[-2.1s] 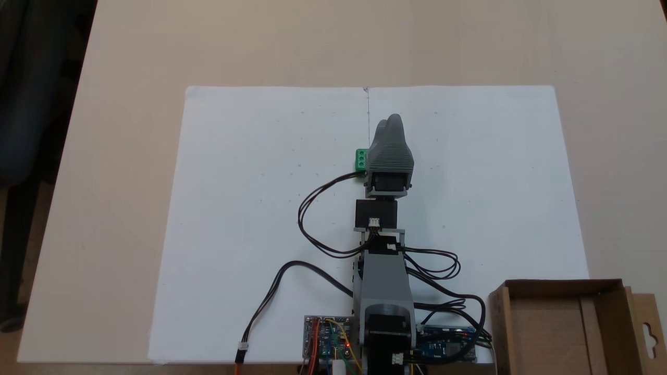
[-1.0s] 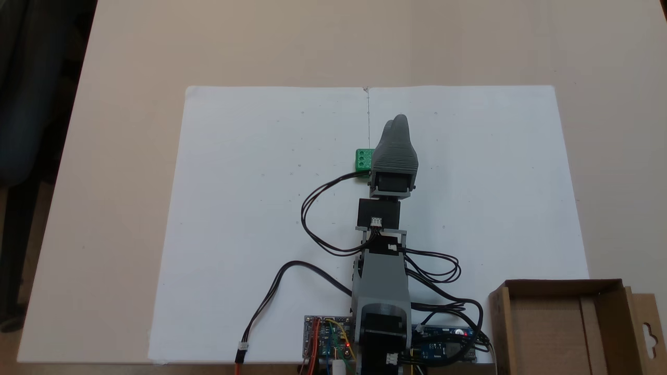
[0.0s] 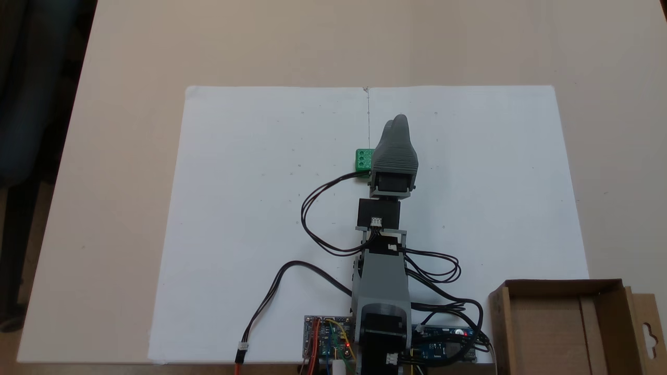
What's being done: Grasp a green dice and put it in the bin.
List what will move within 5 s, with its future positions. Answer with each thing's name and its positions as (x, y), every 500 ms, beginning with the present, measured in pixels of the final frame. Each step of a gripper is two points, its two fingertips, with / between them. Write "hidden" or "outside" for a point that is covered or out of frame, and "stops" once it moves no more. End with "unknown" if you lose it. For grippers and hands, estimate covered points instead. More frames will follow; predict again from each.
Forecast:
grey robot gripper: (401, 116)/(390, 122) (399, 116)/(389, 122) (400, 103)/(393, 115) (399, 60)/(392, 79) (392, 58)/(387, 83) (390, 108)/(385, 131) (390, 124)/(385, 149) (390, 127)/(385, 164) (381, 128)/(377, 170) (370, 130)/(368, 174) (370, 132)/(368, 175)

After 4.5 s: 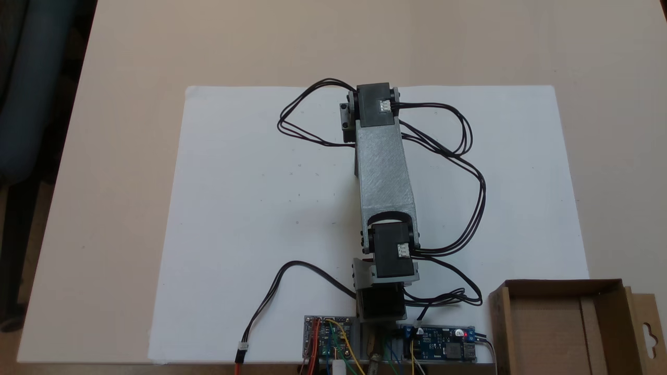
grey robot gripper: (370, 130)/(368, 174) (370, 132)/(368, 175) (370, 134)/(368, 176) (370, 138)/(368, 177) (372, 143)/(369, 181) (371, 145)/(369, 183) (369, 146)/(368, 182) (368, 148)/(367, 181) (368, 151)/(367, 181) stops

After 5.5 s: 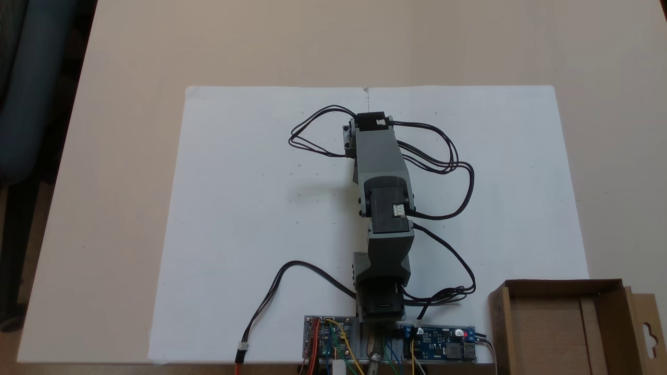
grey robot gripper: (369, 157)/(367, 180) (370, 157)/(368, 180) (374, 146)/(371, 169) (405, 115)/(398, 138) (485, 191)/(472, 204) (565, 266)/(546, 269) (604, 274)/(572, 279) (632, 265)/(586, 274) (587, 158)/(554, 180) (470, 85)/(454, 114) (411, 72)/(402, 99)

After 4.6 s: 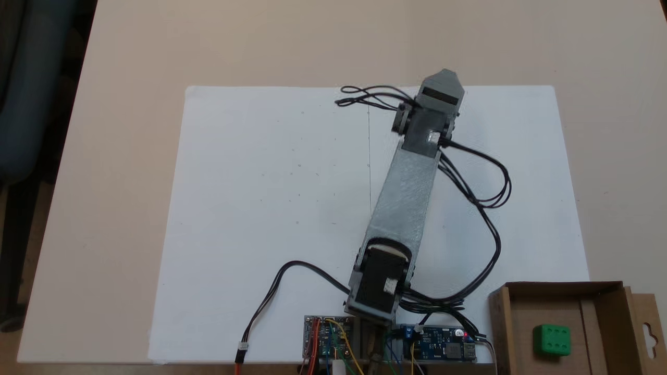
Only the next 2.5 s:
grey robot gripper: (447, 71)/(434, 101) (402, 72)/(394, 98) (391, 89)/(384, 112) (388, 109)/(382, 129) (391, 116)/(381, 124) (393, 117)/(381, 119)

